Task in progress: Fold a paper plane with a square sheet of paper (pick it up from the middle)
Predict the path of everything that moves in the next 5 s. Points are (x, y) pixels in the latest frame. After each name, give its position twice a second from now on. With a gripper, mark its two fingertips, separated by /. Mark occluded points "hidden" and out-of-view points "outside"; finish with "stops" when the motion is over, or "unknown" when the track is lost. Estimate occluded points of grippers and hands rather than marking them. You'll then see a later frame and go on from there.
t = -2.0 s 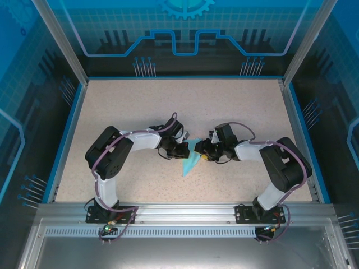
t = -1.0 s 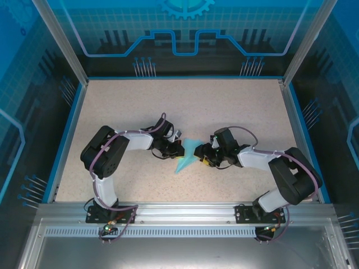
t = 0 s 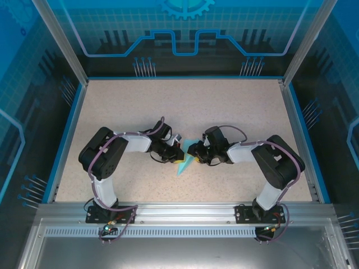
light blue folded paper: (188, 154) (187, 153) (200, 146) (199, 154) (183, 159) stops
robot's left gripper: (185, 161)/(185, 161) (183, 161)/(183, 160) (168, 147)/(169, 147) (147, 143)/(151, 142) (143, 145)/(149, 143) (145, 147)/(152, 145) (148, 147)/(156, 145) (160, 156)/(167, 154) (164, 159)/(170, 156) (165, 159)/(172, 156) (168, 161)/(176, 157)
robot's right gripper: (188, 153)/(191, 156) (187, 153)/(187, 153) (210, 137)/(210, 137) (193, 153)/(196, 152) (175, 161)/(189, 157) (168, 155)/(188, 150) (184, 154)/(201, 152) (184, 159)/(187, 159) (185, 159)/(189, 160) (187, 164)/(190, 164) (191, 164)/(193, 164)

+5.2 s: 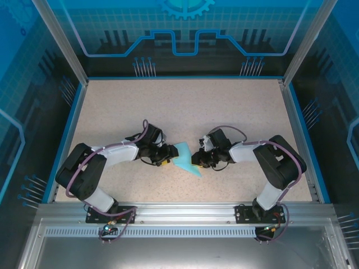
robot's left gripper: (169, 161)/(177, 157) (174, 164)/(182, 159) (181, 155)/(183, 154) (183, 155)/(183, 155) (183, 154)/(183, 154) (183, 155)/(183, 154) (183, 155)/(183, 155) (183, 155)/(183, 155) (175, 148)/(182, 144) (175, 148)/(179, 146) (180, 151)/(183, 149)
robot's right gripper: (191, 163)/(193, 164) (191, 163)/(193, 164) (191, 162)/(194, 163) (198, 157)/(201, 158) (188, 169)/(195, 164) (188, 168)/(194, 163) (191, 166)/(194, 162) (192, 165)/(193, 164) (190, 166)/(191, 166) stops

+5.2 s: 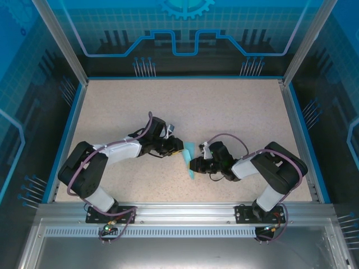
robot's left gripper: (181, 150)/(184, 149) (187, 153)/(190, 151) (189, 153)/(192, 152) (189, 154)/(193, 152) (189, 149)/(193, 148) (190, 153)/(194, 151) (190, 156)/(193, 154) stops
robot's right gripper: (188, 166)/(189, 166) (191, 166)/(192, 166) (191, 166)/(192, 166) (192, 167)/(193, 167) (192, 167)/(193, 167) (192, 167)/(193, 167) (191, 166)/(193, 167) (194, 168)/(197, 169) (192, 172)/(192, 172) (192, 175)/(194, 175) (192, 176)/(193, 177)

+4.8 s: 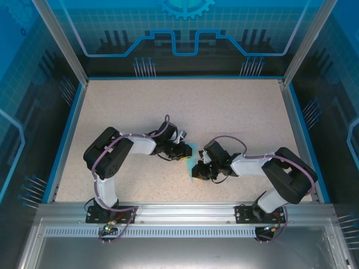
robot's left gripper: (190, 157)/(192, 156) (190, 157)/(192, 156) (190, 157)/(192, 156) (190, 157)/(192, 156) (190, 157)/(192, 156) (190, 158)/(192, 157) (190, 158)/(193, 156) (188, 150)/(194, 148) (187, 154)/(190, 152) (189, 155)/(192, 154) (187, 145)/(189, 144)
robot's right gripper: (192, 176)/(193, 176) (191, 178)/(193, 179) (188, 169)/(189, 169) (188, 175)/(190, 175) (190, 182)/(192, 183) (191, 170)/(192, 171) (187, 170)/(188, 171) (190, 171)/(191, 172) stops

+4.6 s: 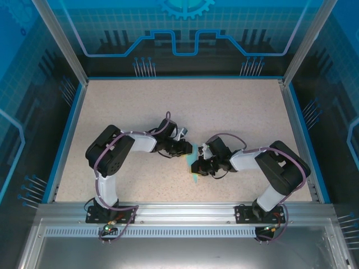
robot's left gripper: (190, 153)/(193, 152) (185, 143)/(187, 142) (181, 135)/(184, 134) (188, 145)/(190, 145) (190, 150)/(191, 149) (190, 154)/(191, 154) (188, 152)/(188, 152) (181, 143)/(183, 143) (184, 135)/(186, 135) (188, 153)/(189, 153) (187, 155)/(188, 155)
robot's right gripper: (191, 172)/(192, 172) (192, 172)/(192, 172) (192, 172)/(192, 172) (191, 172)/(192, 172) (191, 172)/(192, 172) (191, 172)/(192, 173) (191, 172)/(192, 173) (191, 172)/(192, 172) (191, 172)/(192, 172) (191, 172)/(192, 172) (187, 163)/(188, 163)

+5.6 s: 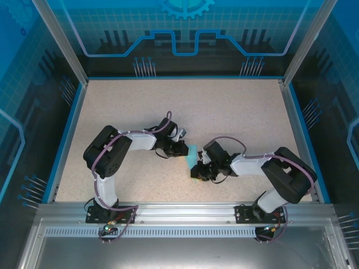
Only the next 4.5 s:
robot's left gripper: (186, 155)/(188, 155) (186, 155)/(188, 154) (181, 145)/(190, 144) (175, 150)/(187, 149) (173, 150)/(188, 149) (175, 154)/(189, 153) (177, 154)/(182, 153) (178, 154)/(182, 154) (177, 154)/(180, 154) (174, 153)/(178, 153)
robot's right gripper: (191, 177)/(192, 177) (200, 173)/(204, 175) (207, 164)/(212, 166) (205, 160)/(213, 162) (204, 163)/(213, 166) (198, 161)/(206, 163) (193, 158)/(200, 161) (188, 161)/(195, 163) (187, 164)/(191, 165) (186, 166)/(189, 166)

